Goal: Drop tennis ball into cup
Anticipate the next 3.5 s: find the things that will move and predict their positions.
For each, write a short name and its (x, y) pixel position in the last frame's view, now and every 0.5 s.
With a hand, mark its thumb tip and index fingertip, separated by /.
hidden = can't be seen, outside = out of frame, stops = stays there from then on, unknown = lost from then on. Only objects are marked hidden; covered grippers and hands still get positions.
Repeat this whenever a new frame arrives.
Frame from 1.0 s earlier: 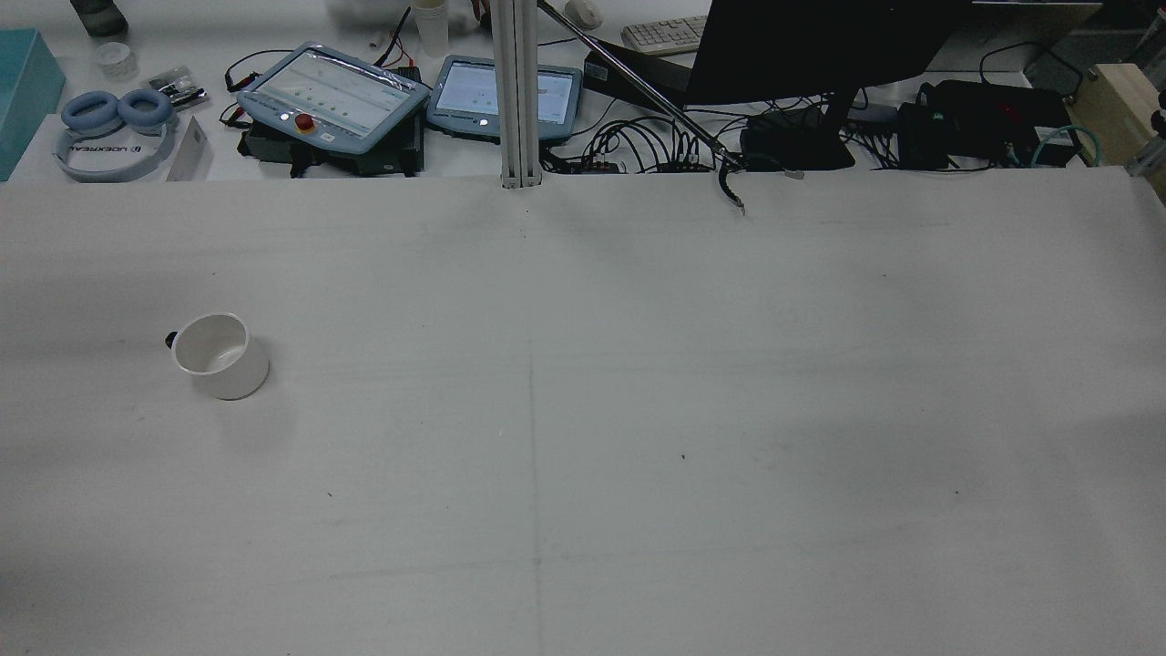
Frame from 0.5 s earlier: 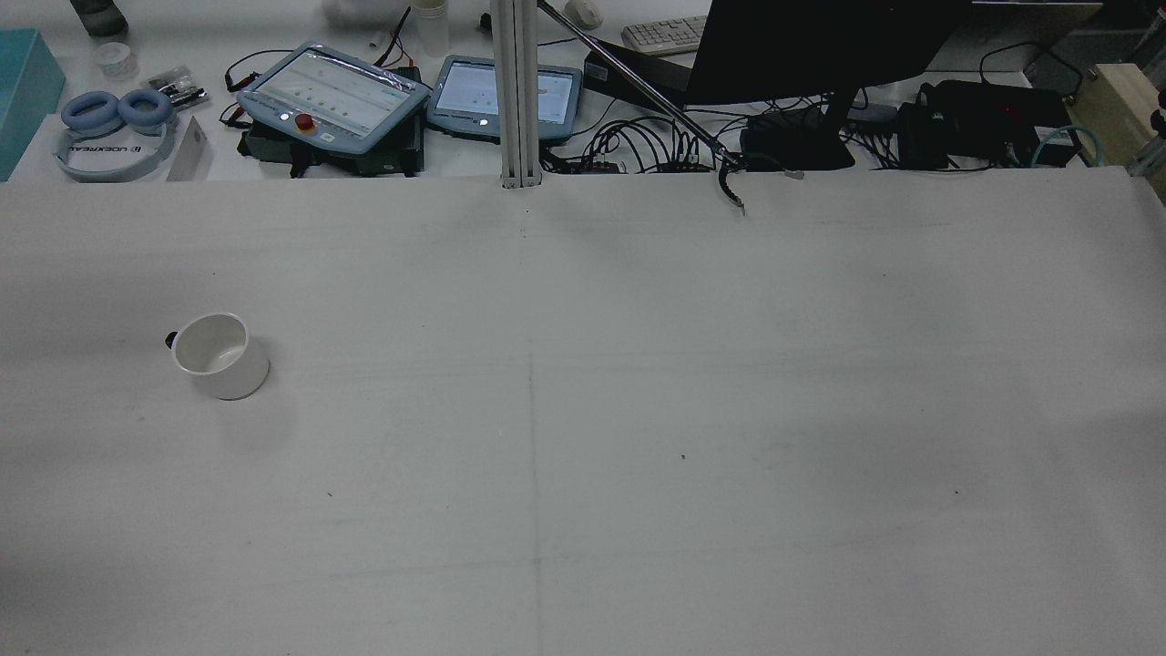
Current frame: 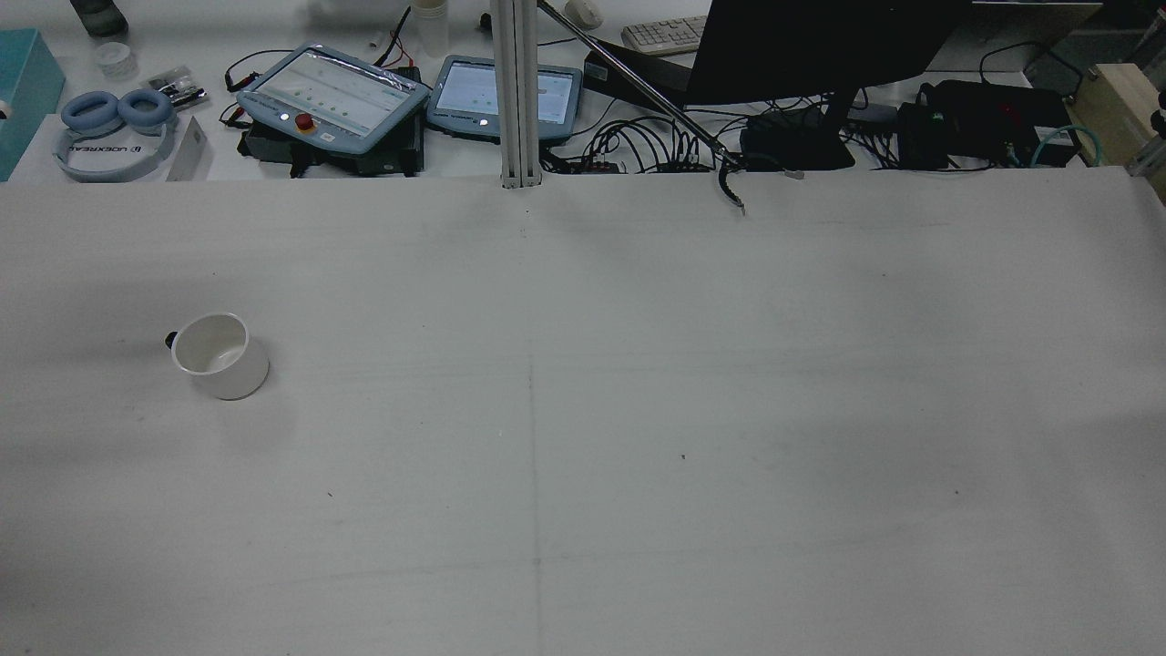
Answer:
yellow tennis ball: hidden (31, 182) (103, 223) (169, 260) (190, 270) (200, 293) (215, 345) (225, 354)
black and white robot hand: outside (101, 228)/(112, 130) (165, 266)/(178, 175) (223, 300)/(238, 214) (240, 310)/(253, 221) (239, 332)/(252, 227) (220, 346)/(234, 232) (164, 305)/(194, 188)

